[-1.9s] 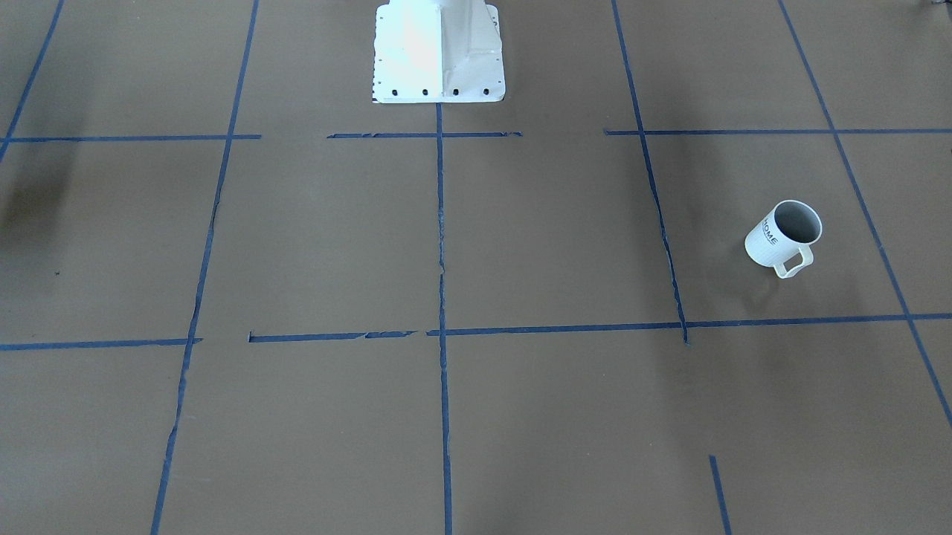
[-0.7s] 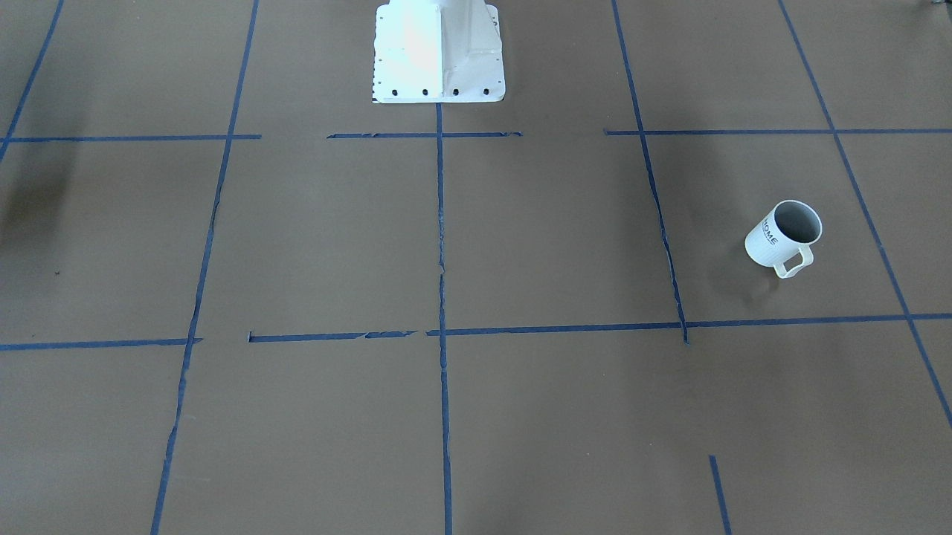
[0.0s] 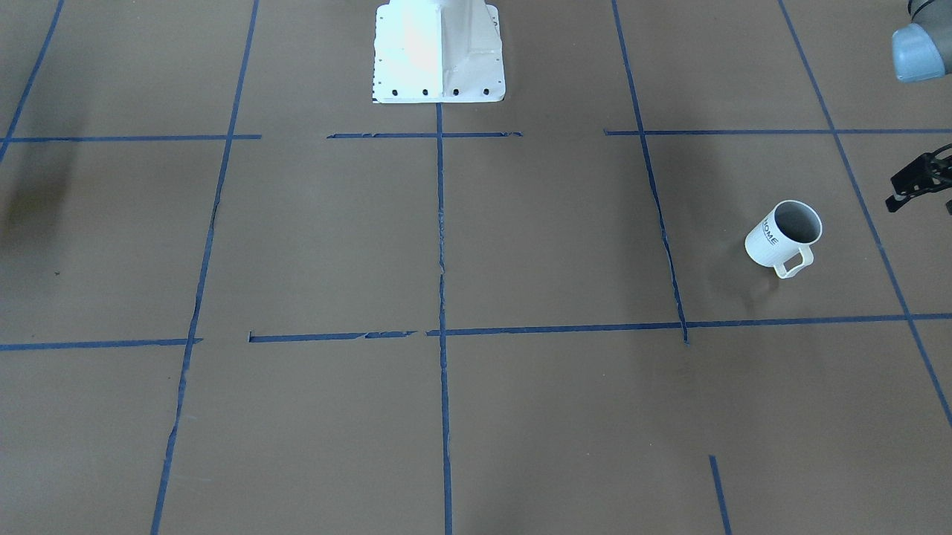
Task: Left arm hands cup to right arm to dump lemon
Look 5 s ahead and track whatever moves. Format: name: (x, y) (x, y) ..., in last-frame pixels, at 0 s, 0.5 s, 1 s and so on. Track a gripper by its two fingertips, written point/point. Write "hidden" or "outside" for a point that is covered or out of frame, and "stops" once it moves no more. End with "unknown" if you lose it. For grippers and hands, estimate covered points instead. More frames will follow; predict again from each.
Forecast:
white mug: (782, 238) (782, 238) (782, 238) (780, 238) (778, 239) (753, 242) (682, 249) (622, 253) (577, 250) (532, 247) (491, 228)
yellow-green lemon: hidden hidden hidden hidden hidden hidden hidden hidden hidden (522, 250) (485, 231)
robot's left gripper: (947, 211)/(892, 208) (872, 220)/(823, 221) (844, 221)/(797, 222) (823, 227)/(804, 227) (814, 226)/(812, 226) (800, 234)/(798, 235) (735, 245)/(733, 245) (639, 235)/(637, 236) (589, 233)/(587, 234) (559, 226)/(557, 227) (518, 210)/(517, 211)
robot's right gripper: outside outside outside outside outside outside outside (116, 208)/(62, 258) (283, 207)/(234, 257) (409, 187)/(362, 228) (446, 168)/(399, 201)

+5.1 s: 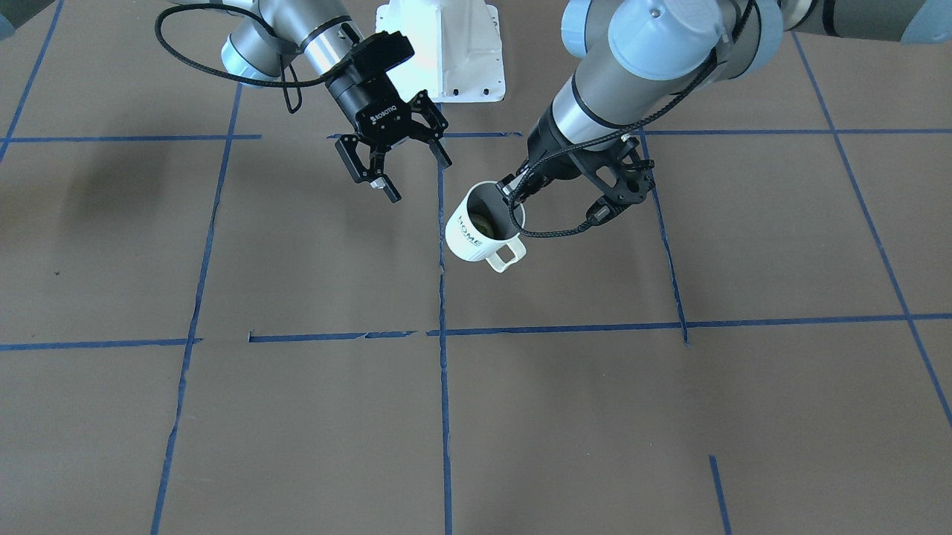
white mug: (483, 224) (462, 207) (442, 191) (435, 181) (432, 174) (429, 167) (415, 175) (402, 182) (333, 188) (225, 193) (138, 192)
yellow-green lemon: (478, 227) (457, 210) (437, 192) (431, 184) (428, 177) (425, 171) (412, 180) (398, 189) (334, 197) (231, 203) hidden
robot's left gripper: (513, 204)/(511, 205) (492, 184)/(490, 185) (469, 171)/(467, 171) (459, 162)/(457, 163) (455, 155)/(453, 156) (459, 144)/(447, 149) (501, 126)/(451, 145) (567, 179)/(515, 189) (633, 223)/(579, 220) (658, 220)/(601, 217) (645, 215)/(589, 215)
robot's right gripper: (447, 168)/(400, 200) (449, 168)/(401, 199) (450, 167)/(402, 198) (449, 168)/(402, 199) (449, 168)/(402, 199) (452, 165)/(410, 194) (452, 164)/(411, 193) (442, 172)/(400, 200) (369, 209)/(319, 232) (269, 211)/(212, 230) (155, 183)/(97, 204)

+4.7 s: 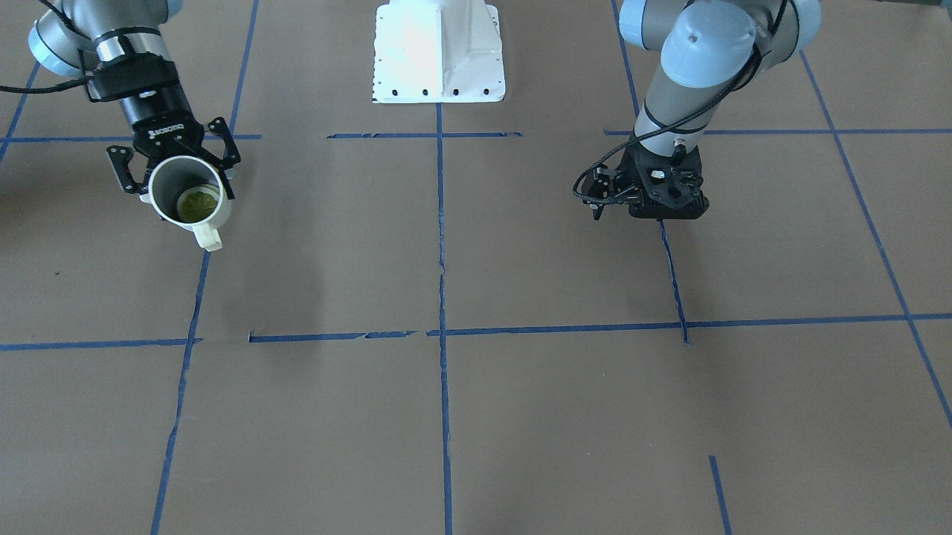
white mug: (187, 195) (112, 190) (36, 185) hidden hidden hidden hidden hidden hidden hidden hidden
robot's left gripper: (655, 218)/(598, 217) (642, 214)/(586, 214) (640, 213)/(584, 213) (628, 207)/(574, 207) stops
robot's right gripper: (229, 203)/(171, 221) (125, 180)/(69, 202) (47, 175)/(4, 202) outside outside outside outside outside outside outside outside

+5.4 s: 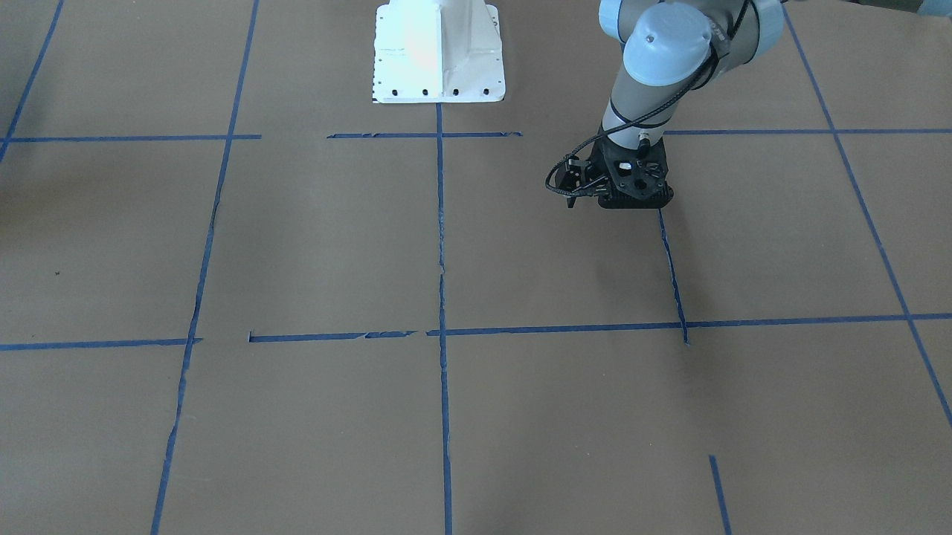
white mug: hidden hidden hidden (0, 251) (94, 267) (228, 291) (307, 274) (369, 246) (431, 218) (448, 210) (451, 209)
robot's left gripper: (626, 206)/(572, 206) (625, 206)/(571, 206) (623, 206)/(568, 206) (613, 203)/(559, 201) (609, 198)/(554, 197) (582, 198)/(530, 208) (570, 198)/(519, 214) (548, 200)/(500, 217) (524, 194)/(480, 209) (506, 187)/(467, 199) (499, 187)/(467, 196)
robot's right gripper: outside outside outside outside (101, 277)/(45, 319) (251, 295)/(196, 332) (405, 256)/(357, 282) (452, 226)/(405, 246) (470, 215)/(424, 236) stops

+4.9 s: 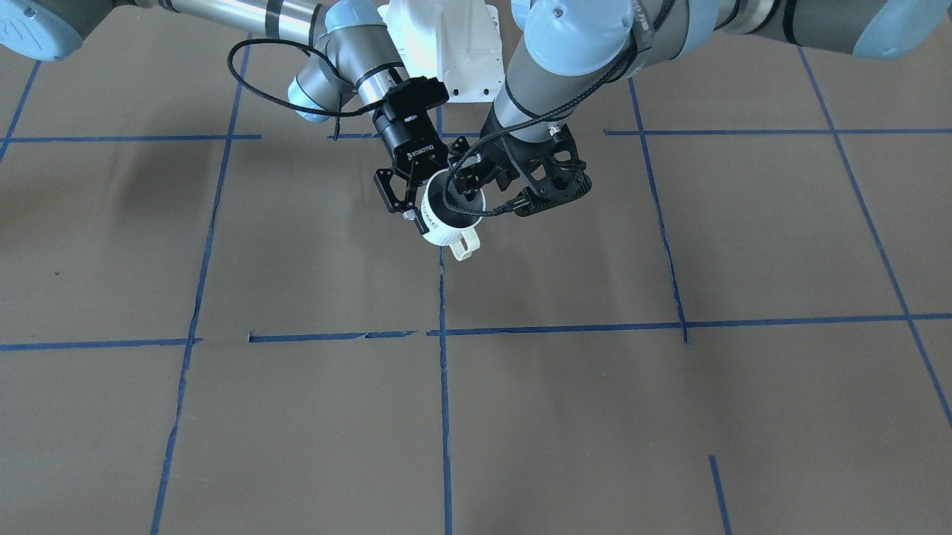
white mug: (451, 210) (453, 207) (456, 206) (459, 205) (461, 204) (459, 206) (469, 218) (519, 260) (569, 302) (658, 287) (752, 256)
robot's left gripper: (499, 187)/(467, 196) (498, 186)/(467, 195) (496, 189)/(468, 197) (493, 191)/(472, 197) (491, 191)/(475, 196) (484, 194)/(481, 195) (482, 203)/(479, 203) (507, 251)/(505, 252) (585, 296)/(582, 297) (701, 285)/(698, 285) (789, 246)/(786, 246)
robot's right gripper: (475, 212)/(429, 233) (476, 210)/(431, 231) (482, 205)/(437, 227) (485, 204)/(440, 226) (485, 204)/(439, 226) (483, 202)/(432, 227) (482, 202)/(431, 227) (483, 202)/(431, 227) (482, 201)/(431, 226) (472, 219)/(417, 243) (423, 277)/(363, 304)

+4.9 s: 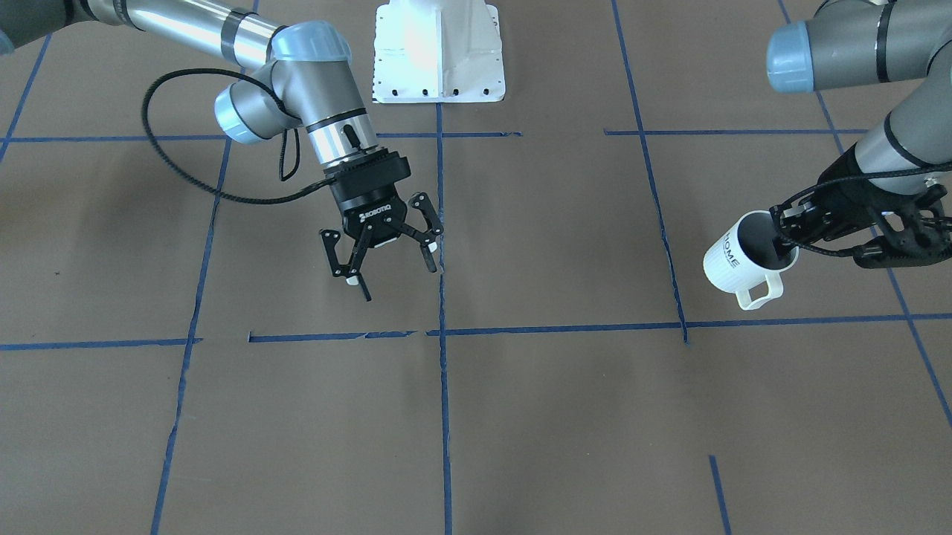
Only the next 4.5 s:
white mug: (750, 257) (772, 244) (794, 231) (816, 217) (807, 219) (797, 221) (787, 223) stops
robot's left gripper: (784, 249)/(781, 250) (824, 207)/(821, 207) (844, 191)/(842, 191) (846, 210)/(844, 211) (818, 217)/(816, 217) (814, 218)/(812, 218) (819, 215)/(804, 215) (912, 202)/(861, 195) outside outside
robot's right gripper: (432, 272)/(373, 298) (301, 302)/(233, 327) (139, 295)/(69, 320) (3, 271)/outside outside outside outside outside outside outside

